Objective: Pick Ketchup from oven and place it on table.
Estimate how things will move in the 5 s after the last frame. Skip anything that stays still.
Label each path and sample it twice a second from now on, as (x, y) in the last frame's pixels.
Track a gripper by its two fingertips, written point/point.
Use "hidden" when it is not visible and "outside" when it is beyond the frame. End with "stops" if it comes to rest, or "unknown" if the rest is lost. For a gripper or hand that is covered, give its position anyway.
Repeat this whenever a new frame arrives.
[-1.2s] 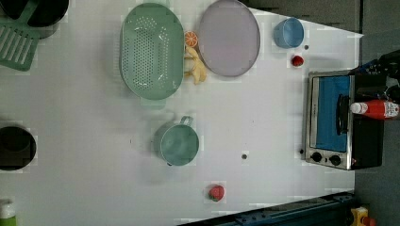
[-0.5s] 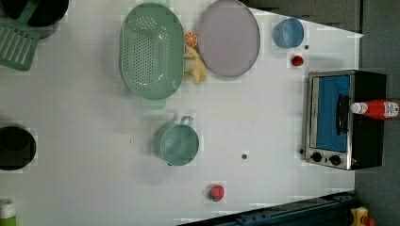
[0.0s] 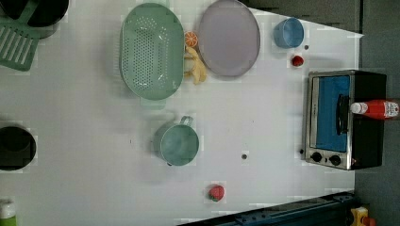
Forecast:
red ketchup bottle: (376, 109) (376, 109) (376, 109) (376, 109) (380, 109) (387, 112) (398, 110) (384, 103) (351, 104) (302, 115) (271, 120)
black robot gripper: outside outside outside (386, 94)/(387, 126) (383, 98)/(380, 122) (387, 102)/(385, 124) outside outside (335, 91)/(362, 113) (290, 104)/(312, 121) (264, 109)/(280, 126)

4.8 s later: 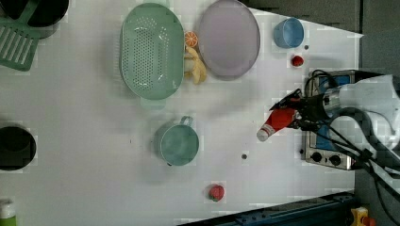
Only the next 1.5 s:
red ketchup bottle: (279, 120) (260, 121) stops
black robot gripper: (269, 110)/(286, 127) (258, 107)/(272, 126) (281, 97)/(294, 120) (354, 61)/(362, 92)

